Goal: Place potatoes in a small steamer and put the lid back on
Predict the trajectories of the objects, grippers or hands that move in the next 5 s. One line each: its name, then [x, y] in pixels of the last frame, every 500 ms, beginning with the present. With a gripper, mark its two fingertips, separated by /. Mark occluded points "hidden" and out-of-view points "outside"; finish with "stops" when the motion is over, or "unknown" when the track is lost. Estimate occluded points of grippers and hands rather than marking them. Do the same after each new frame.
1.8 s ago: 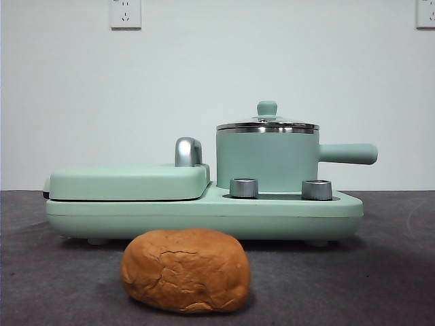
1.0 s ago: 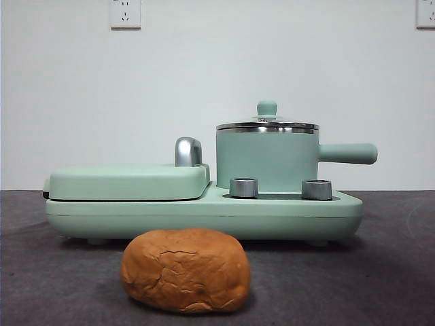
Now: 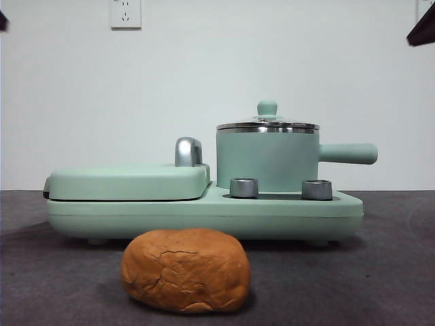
left gripper: [6, 29]/[8, 24] [75, 48]/[78, 44] [105, 33]/[121, 26] [137, 23]/[154, 14] [189, 53]/[209, 44] [236, 83]/[258, 75] [250, 100]/[272, 94] [254, 107]/[275, 103] [255, 107]/[278, 102] [258, 113]/[280, 109] [264, 115]/[280, 112]
right gripper: [408, 40]/[411, 45] [373, 62]/[377, 66] [358, 61]/[377, 66] [358, 60]/[377, 66] [355, 56]/[376, 62] [353, 52]/[374, 58] stops

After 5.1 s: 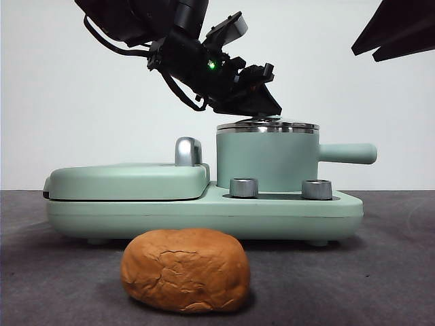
brown potato: [186, 270] [186, 270] [186, 270] [186, 270] [186, 270] [186, 270] [186, 270] [186, 270] [184, 272] [203, 267] [257, 91]
glass lid with green knob: [268, 119] [267, 118] [251, 86] [216, 49] [165, 38] [123, 41] [117, 36] [113, 33] stops
left gripper: [266, 115]/[280, 112] [266, 113]/[279, 111] [251, 76]/[264, 73] [217, 36]/[230, 32] [162, 30]/[176, 18] [117, 34]/[136, 18] [112, 30]/[134, 15] [109, 27]/[133, 14] stops
right gripper: [353, 52]/[374, 58] [353, 52]/[374, 58] [352, 52]/[373, 59] [340, 50]/[360, 58] [304, 45]/[322, 54] [257, 67]/[276, 77] [205, 167]/[225, 162] [174, 247]/[195, 233] [174, 278]/[194, 258] [197, 268]/[224, 251] [247, 81]/[289, 82]

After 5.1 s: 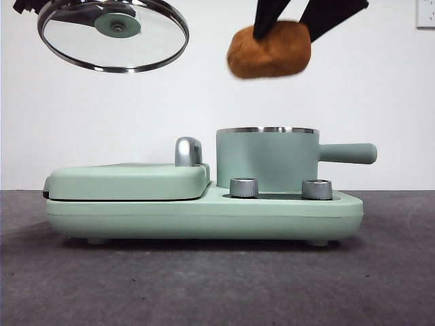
brown potato: [269, 50] [280, 62] [266, 104] [273, 139] hidden hidden hidden hidden hidden hidden hidden
glass lid with green knob: [113, 33] [113, 33] [113, 33] [111, 35] [111, 35] [112, 34] [129, 27] [178, 31] [226, 72] [262, 86] [268, 111]
left gripper: [109, 27]/[133, 14] [109, 27]/[133, 14] [109, 27]/[132, 14] [107, 28]/[131, 15] [107, 29]/[131, 15] [108, 28]/[131, 15] [123, 20]/[146, 6] [172, 26]/[187, 15] [224, 62]/[239, 53] [260, 77]/[273, 71] [267, 104]/[280, 100]
right gripper: [258, 37]/[304, 42] [270, 51]/[307, 59] [258, 97]/[289, 100] [258, 133]/[284, 134] [254, 143]/[279, 143] [272, 62]/[302, 68] [326, 39]/[359, 48] [370, 1]/[396, 9] [394, 0]/[417, 16] stops

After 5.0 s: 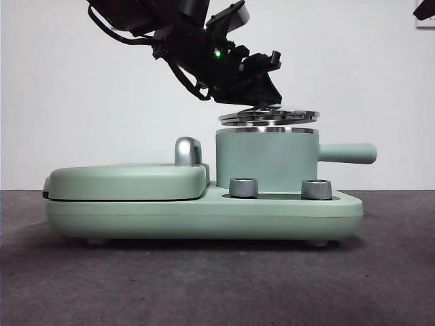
left gripper: [267, 105]/[281, 101] [266, 113]/[280, 110] [268, 113]/[281, 110] [267, 114]/[281, 111] [265, 115]/[281, 112] [257, 113]/[284, 111] [248, 77]/[277, 66] [173, 62]/[202, 45] [96, 68]/[128, 47] [44, 75]/[80, 47] [28, 44]/[41, 33]
right gripper: [394, 0]/[416, 16] [394, 0]/[416, 16] [396, 0]/[417, 17] [396, 0]/[419, 18] [396, 0]/[419, 18] [396, 0]/[419, 18] [396, 0]/[419, 18] [397, 0]/[419, 19] [400, 1]/[426, 24] [401, 1]/[427, 25] [407, 7]/[423, 21]

